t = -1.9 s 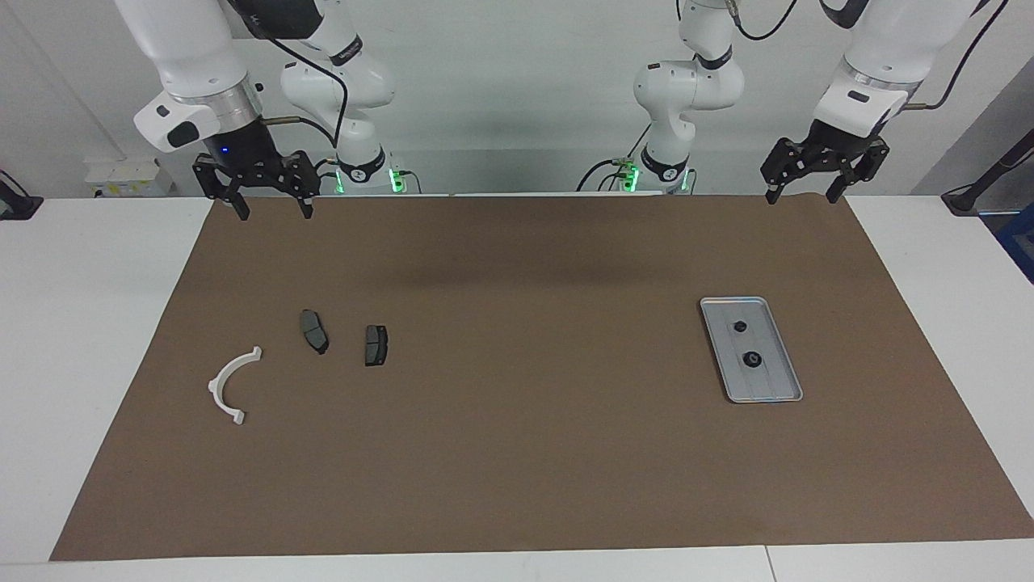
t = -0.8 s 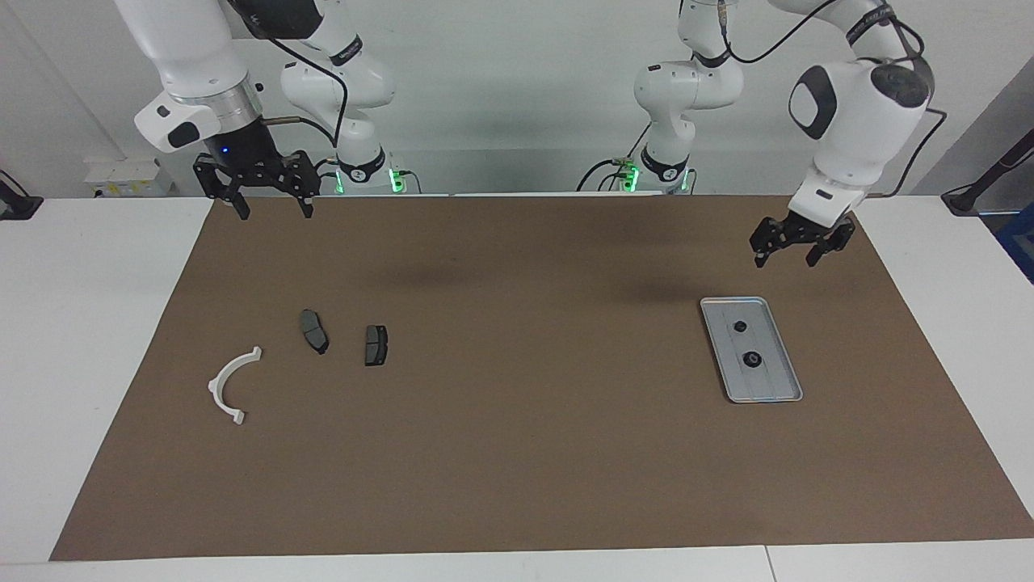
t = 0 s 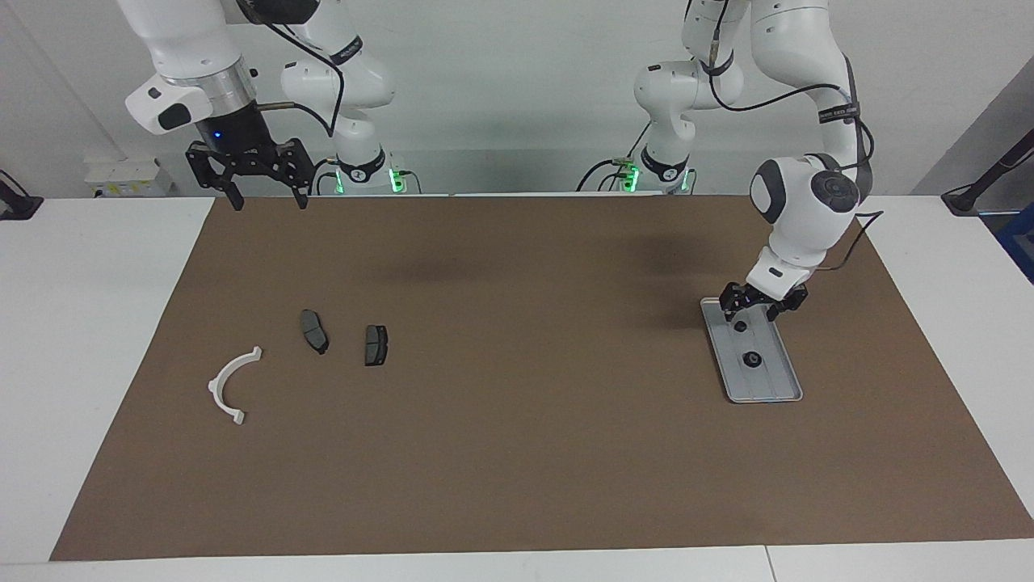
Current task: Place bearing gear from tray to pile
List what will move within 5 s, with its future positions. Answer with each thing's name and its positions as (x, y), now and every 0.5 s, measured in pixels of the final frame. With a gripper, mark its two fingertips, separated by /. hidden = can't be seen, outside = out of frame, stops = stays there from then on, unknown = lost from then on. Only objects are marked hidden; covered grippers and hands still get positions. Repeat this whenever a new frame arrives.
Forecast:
small black bearing gear: (740, 325) (740, 325) (740, 325) (740, 325) (712, 314) (656, 322) (599, 330) (548, 338) stops
robot's left gripper: (730, 320)/(769, 319) (723, 324)/(761, 323) (723, 327)/(757, 326) (734, 328)/(745, 328) (714, 316)/(725, 315) (559, 314)/(570, 310) (541, 341)/(551, 337) (541, 343)/(551, 339) (579, 334)/(620, 320) (780, 321)/(825, 313) (745, 368)/(788, 362)
robot's right gripper: (242, 206)/(301, 205) (247, 210)/(305, 209) (283, 263)/(336, 262) (322, 315)/(371, 314) (325, 319)/(374, 318) (322, 320)/(371, 320) (321, 321)/(370, 321) (323, 321)/(372, 320) (332, 319)/(380, 320) (412, 303)/(456, 310) (488, 295)/(531, 306)

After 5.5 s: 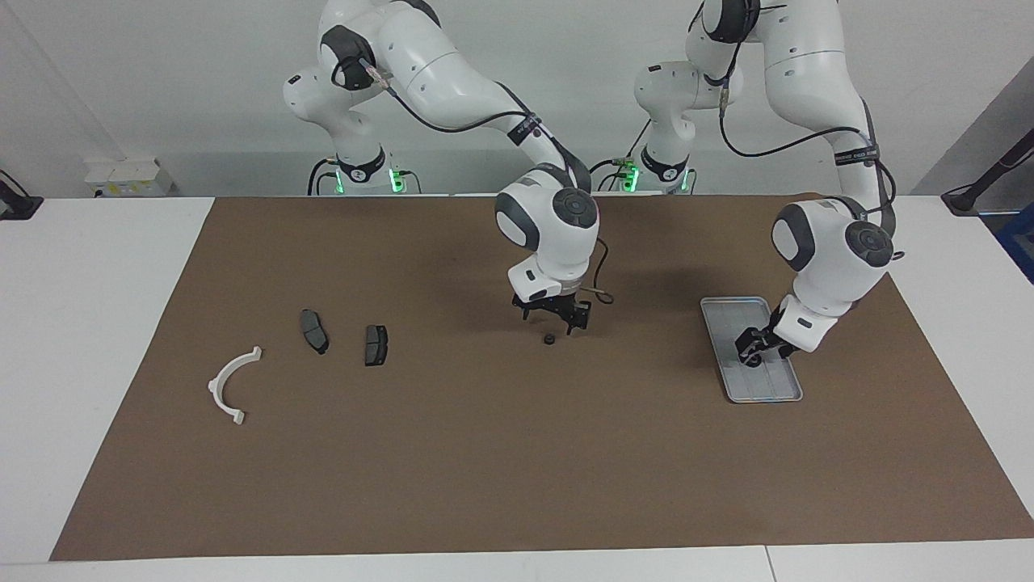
small black bearing gear: (549, 339) (549, 339) (549, 339) (549, 339) (554, 341) (535, 342) (442, 347) (365, 368) (320, 400) (319, 406) (318, 409)
larger black bearing gear: (751, 359) (751, 359) (751, 359) (751, 359) (750, 359) (757, 353) (768, 330) (665, 325) (543, 321) (537, 333) (535, 338)
robot's left gripper: (744, 361)/(781, 356) (735, 357)/(772, 353) (736, 360)/(772, 356) (733, 360)/(769, 356) (745, 361)/(760, 360) (759, 354)/(775, 353) (757, 332)/(774, 330) (579, 311)/(596, 307) (526, 332)/(541, 328) (524, 343)/(539, 338) (522, 343)/(544, 336)
robot's right gripper: (528, 318)/(568, 332) (530, 329)/(568, 346) (533, 335)/(567, 353) (535, 336)/(565, 352) (545, 342)/(555, 347) (536, 342)/(546, 347) (411, 347)/(424, 349) (315, 383)/(329, 382) (313, 410)/(325, 408) (311, 416)/(325, 414) (298, 409)/(346, 401)

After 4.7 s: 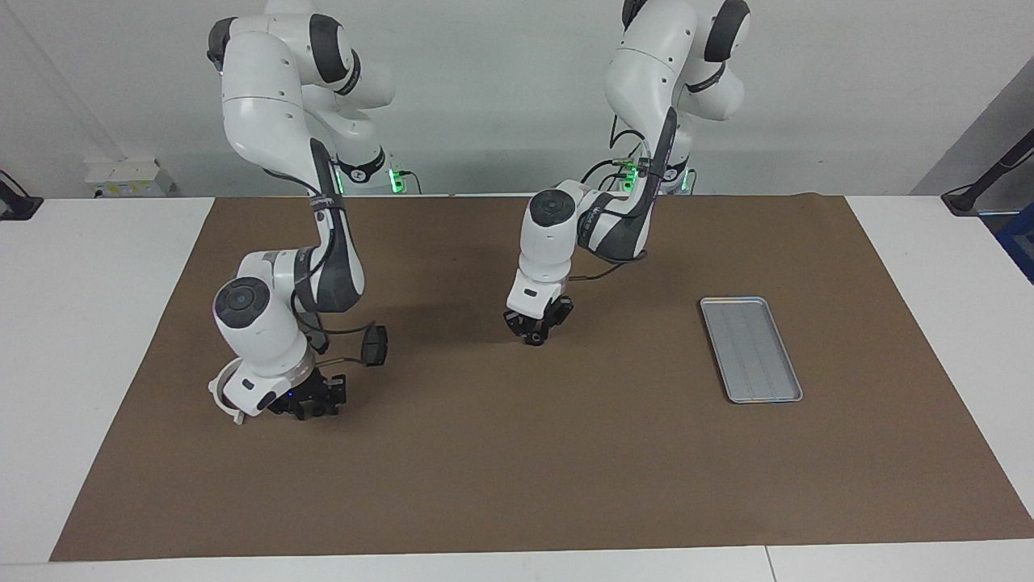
larger black bearing gear: (535, 338) (535, 338) (535, 338) (535, 338) (535, 338) (535, 338) (535, 338) (535, 339) (494, 349) (373, 370) (292, 392)
robot's left gripper: (526, 342)/(540, 338) (517, 343)/(553, 333) (574, 362)/(615, 346) (740, 335)/(786, 317) (830, 321)/(873, 302) (840, 298)/(884, 279) (825, 227)/(875, 216) (808, 212)/(859, 204) (801, 208)/(853, 202) (792, 215)/(843, 210) (780, 219)/(831, 215)
robot's right gripper: (303, 416)/(333, 411) (305, 394)/(356, 384) (382, 355)/(431, 357) (454, 324)/(499, 338) (518, 318)/(556, 337) (523, 332)/(559, 352) (520, 333)/(554, 352) (529, 341)/(542, 349) (499, 344)/(513, 351) (353, 373)/(372, 374) (275, 405)/(294, 401)

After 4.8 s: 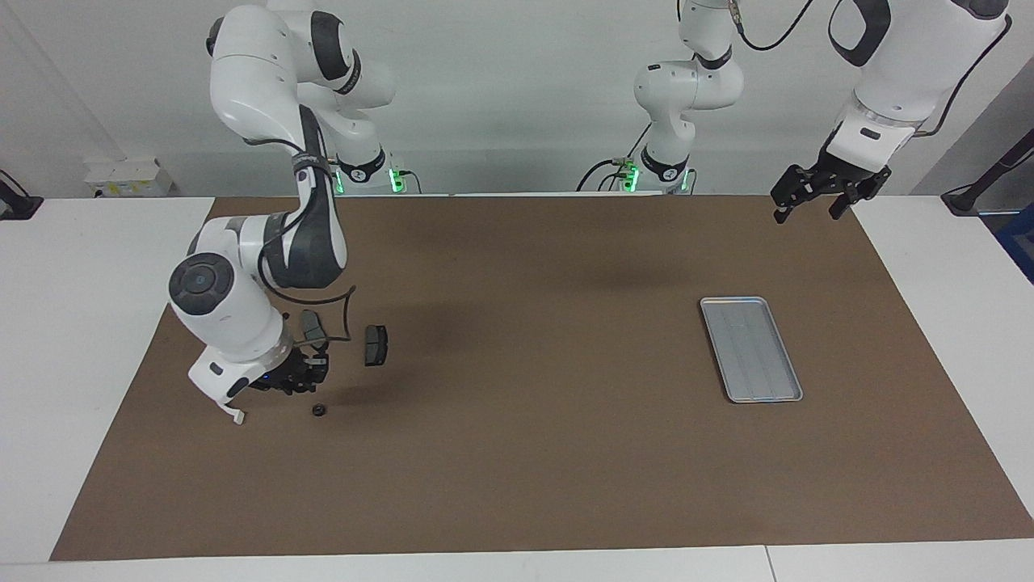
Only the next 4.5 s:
larger black bearing gear: (300, 383) (281, 403) (283, 412) stops
robot's right gripper: (286, 394)/(306, 391) (271, 419)/(289, 415) (273, 421)/(292, 417) (258, 421)/(305, 409) (238, 397)/(293, 384) (236, 395)/(292, 382) (223, 293)/(284, 287) (236, 181)/(296, 180) stops

